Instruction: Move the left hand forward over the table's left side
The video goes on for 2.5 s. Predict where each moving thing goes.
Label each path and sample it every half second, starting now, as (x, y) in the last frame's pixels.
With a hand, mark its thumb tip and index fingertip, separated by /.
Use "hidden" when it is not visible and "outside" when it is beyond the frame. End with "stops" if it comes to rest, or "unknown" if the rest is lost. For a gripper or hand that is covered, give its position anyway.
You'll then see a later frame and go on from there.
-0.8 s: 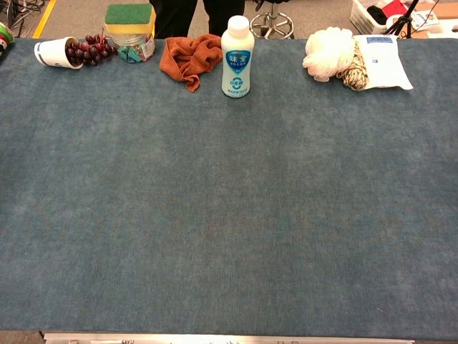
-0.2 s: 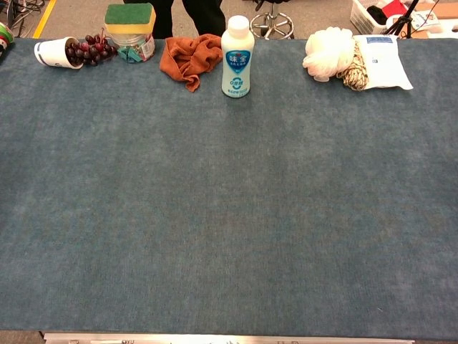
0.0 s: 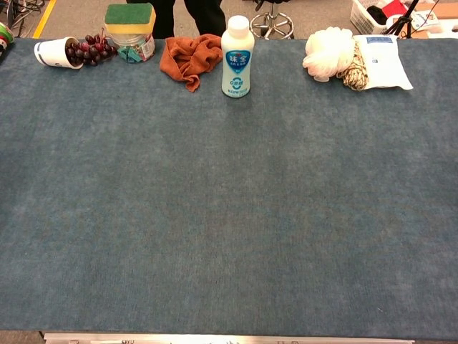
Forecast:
left robot hand: outside outside outside (31, 82)/(91, 55) (71, 57)/(137, 41) (94, 84)/(162, 72)

